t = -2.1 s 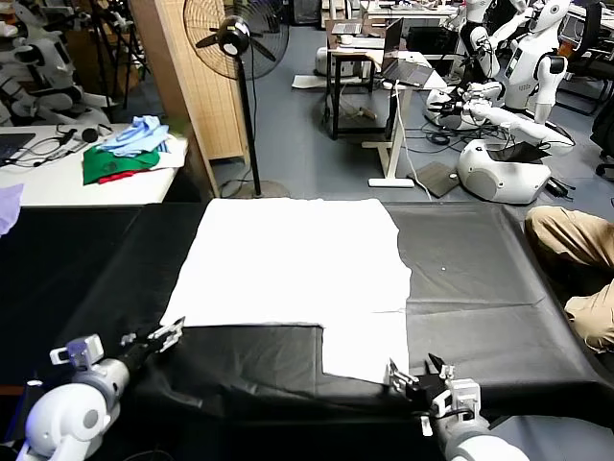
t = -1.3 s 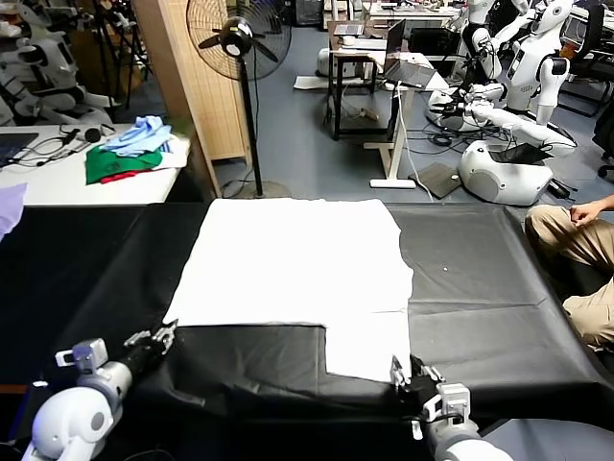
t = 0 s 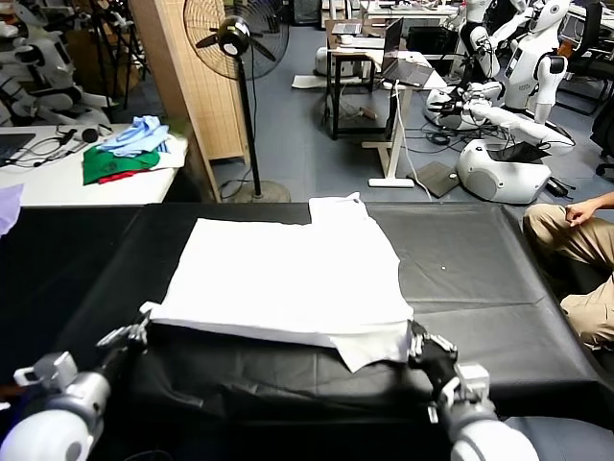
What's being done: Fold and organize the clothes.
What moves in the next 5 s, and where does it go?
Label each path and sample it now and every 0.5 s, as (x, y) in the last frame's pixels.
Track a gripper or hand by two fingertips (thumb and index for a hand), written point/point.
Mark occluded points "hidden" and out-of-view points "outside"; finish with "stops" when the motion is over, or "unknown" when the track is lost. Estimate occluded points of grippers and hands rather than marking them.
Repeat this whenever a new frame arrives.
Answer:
white T-shirt with logo: (291, 278) (291, 272) (291, 271) (291, 272) (290, 272) (287, 279) (284, 302) (278, 308) stops
human hand: (571, 226)/(566, 219) (574, 228)/(569, 221) (579, 229)/(573, 222) (581, 231)/(574, 225) (581, 234)/(573, 228) (579, 234)/(572, 227) (578, 230)/(571, 224) (575, 225)/(569, 218) (573, 223)/(568, 217) (576, 227)/(570, 220) (578, 230)/(570, 224)
robot's left gripper: (151, 311)/(154, 310) (155, 293)/(158, 293) (143, 293)/(171, 290) (138, 310)/(173, 305) (150, 317)/(168, 314) (147, 322)/(150, 322) (135, 360)/(138, 360) (105, 365)/(146, 363) (121, 278)/(160, 276) (158, 244)/(190, 241) (169, 249)/(198, 246)
robot's right gripper: (402, 294)/(399, 294) (396, 282)/(390, 285) (409, 291)/(375, 304) (406, 327)/(374, 338) (395, 328)/(386, 331) (405, 354)/(402, 355) (415, 371)/(402, 375) (436, 332)/(397, 343) (412, 242)/(379, 248) (375, 225)/(347, 230) (365, 230)/(337, 235)

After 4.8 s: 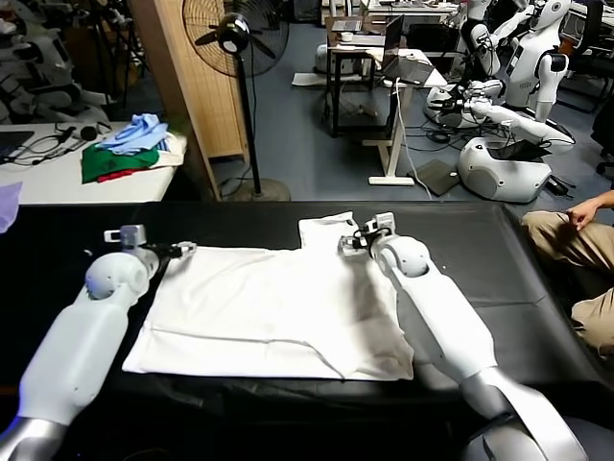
white T-shirt with logo: (278, 308) (278, 308) (279, 304) (275, 309) (272, 315) (272, 321) stops
robot's left gripper: (167, 246)/(197, 243) (171, 251)/(195, 249) (177, 243)/(179, 242) (161, 249)/(164, 250) (150, 275)/(154, 275) (147, 305)/(150, 305) (139, 317)/(157, 321) (132, 297)/(169, 297) (149, 295)/(181, 289) (160, 290)/(163, 289) (157, 283)/(168, 283)
robot's right gripper: (366, 229)/(338, 235) (359, 233)/(340, 235) (354, 223)/(351, 224) (370, 238)/(368, 238) (380, 276)/(377, 277) (383, 300)/(381, 301) (405, 302)/(376, 312) (413, 272)/(380, 277) (400, 275)/(369, 278) (385, 277)/(382, 277) (395, 282)/(375, 283)

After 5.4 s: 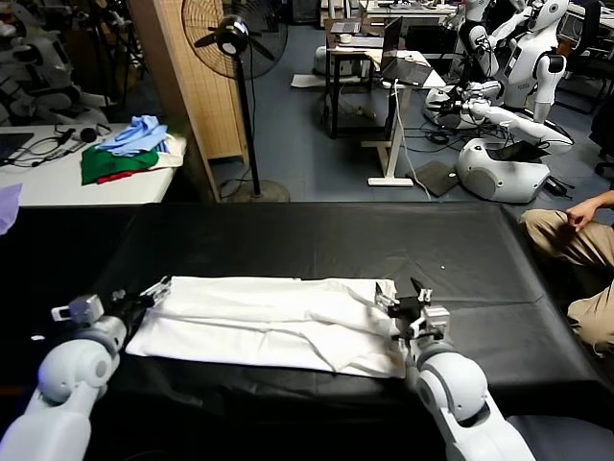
white T-shirt with logo: (273, 323) (273, 323) (268, 321) (215, 318) (238, 318) (258, 318) stops
human hand: (577, 230)/(570, 224) (577, 230)/(570, 223) (589, 233)/(583, 227) (593, 236)/(587, 231) (588, 236)/(589, 234) stops
robot's left gripper: (138, 284)/(171, 278) (140, 316)/(173, 310) (155, 314)/(162, 313) (97, 300)/(101, 301) (154, 296)/(158, 297) (272, 299)/(276, 299) (286, 292)/(290, 293) (304, 296)/(326, 297) (238, 281)/(272, 284) (204, 284)/(239, 285) (186, 307)/(211, 295)
robot's right gripper: (410, 279)/(375, 283) (408, 281)/(371, 285) (407, 281)/(371, 285) (409, 280)/(372, 284) (416, 286)/(379, 289) (421, 291)/(383, 293) (418, 291)/(380, 293) (398, 285)/(362, 292) (344, 291)/(310, 304) (349, 294)/(317, 312) (368, 286)/(333, 298)

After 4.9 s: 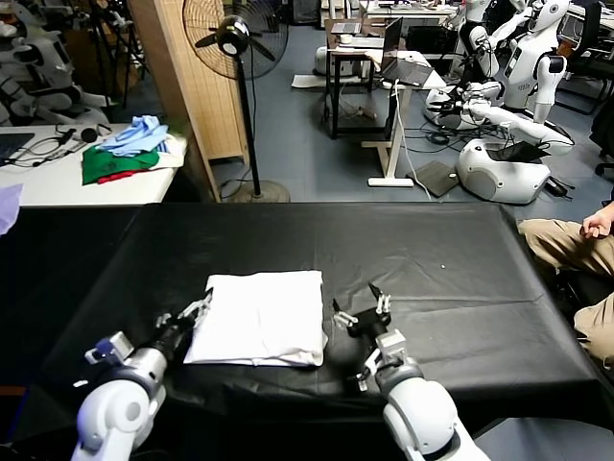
white T-shirt with logo: (259, 319) (259, 319) (256, 317) (220, 311) (130, 291) (159, 294) (212, 308) (231, 315) (242, 309) (261, 298) (267, 298)
robot's left gripper: (188, 303)/(216, 292) (190, 322)/(212, 307) (206, 317)/(209, 315) (179, 298)/(183, 298) (83, 268)/(87, 270) (138, 268)/(142, 270) (269, 293)/(283, 301) (260, 289)/(296, 312) (237, 293)/(275, 314) (223, 296)/(261, 313) (195, 299)/(234, 308)
robot's right gripper: (367, 286)/(332, 299) (369, 283)/(333, 295) (370, 284)/(333, 296) (392, 290)/(355, 299) (398, 289)/(361, 297) (400, 295)/(362, 303) (377, 306)/(341, 315) (334, 312)/(301, 316) (309, 303)/(290, 305) (315, 272)/(312, 273) (366, 258)/(339, 275)

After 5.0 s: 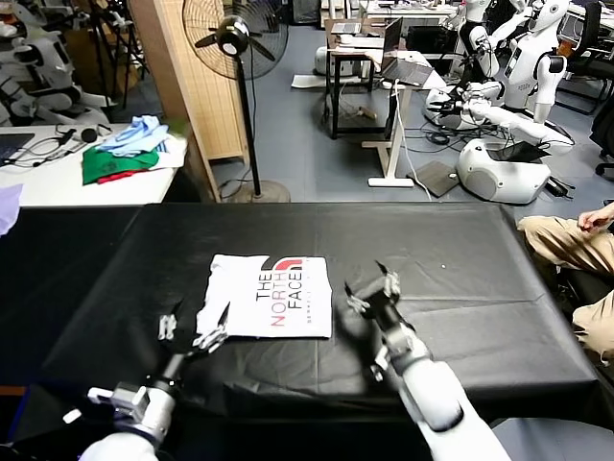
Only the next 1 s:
human hand: (579, 226)/(585, 229) (593, 218)/(594, 216) (607, 210)/(602, 203)
robot's left gripper: (195, 299)/(234, 308) (167, 340)/(207, 345) (145, 383)/(188, 383)
robot's right gripper: (366, 258)/(339, 275) (414, 331)/(373, 340) (442, 384)/(395, 387)

